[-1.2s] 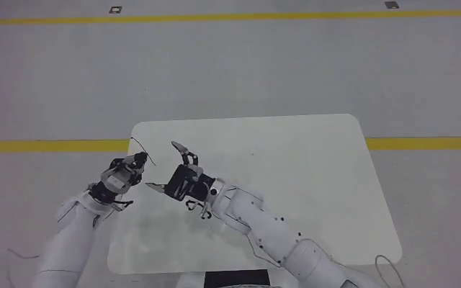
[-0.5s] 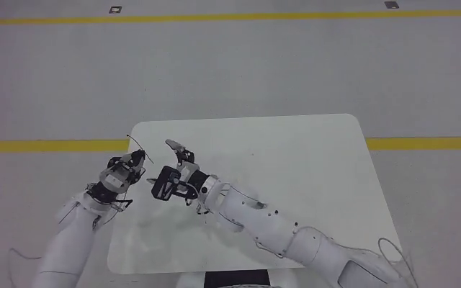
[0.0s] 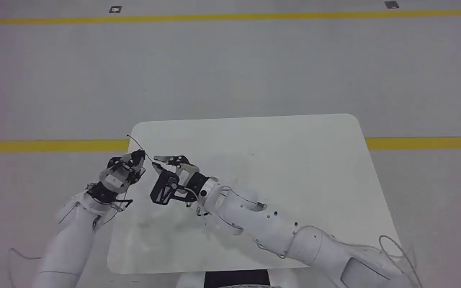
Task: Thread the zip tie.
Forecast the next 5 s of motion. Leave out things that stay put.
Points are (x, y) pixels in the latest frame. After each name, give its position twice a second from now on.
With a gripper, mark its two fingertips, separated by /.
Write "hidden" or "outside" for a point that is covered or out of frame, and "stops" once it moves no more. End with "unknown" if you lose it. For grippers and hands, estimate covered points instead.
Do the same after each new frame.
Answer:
black zip tie: (141, 148) (141, 148) (142, 149) (143, 150) (145, 152) (148, 154) (152, 158) (154, 160) (155, 161) (154, 163) (154, 165)
robot's right gripper: (151, 165)/(157, 154) (151, 166)/(157, 154) (149, 168)/(156, 153) (152, 160)/(152, 159) (155, 160)/(155, 159) (160, 162)/(160, 161) (162, 164)/(162, 164) (163, 166)/(164, 166) (164, 167)/(164, 166) (162, 179)/(175, 155) (160, 192)/(184, 150)

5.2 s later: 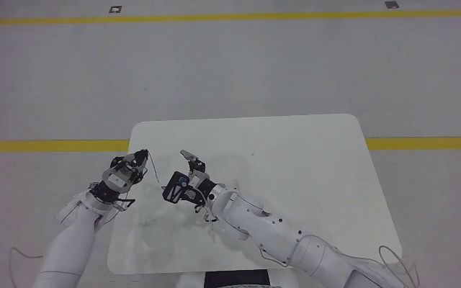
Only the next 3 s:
black zip tie: (153, 166) (160, 172) (168, 175) (175, 172) (179, 169) stops
robot's left gripper: (147, 152)/(146, 152) (158, 162)/(158, 162) (162, 160)/(161, 160) (170, 156)/(170, 155) (175, 153)/(174, 152) stops
robot's right gripper: (162, 191)/(186, 149) (187, 175)/(215, 138) (188, 175)/(216, 139) (209, 161)/(244, 132) (217, 157)/(253, 131) (223, 152)/(260, 127) (223, 152)/(260, 127)

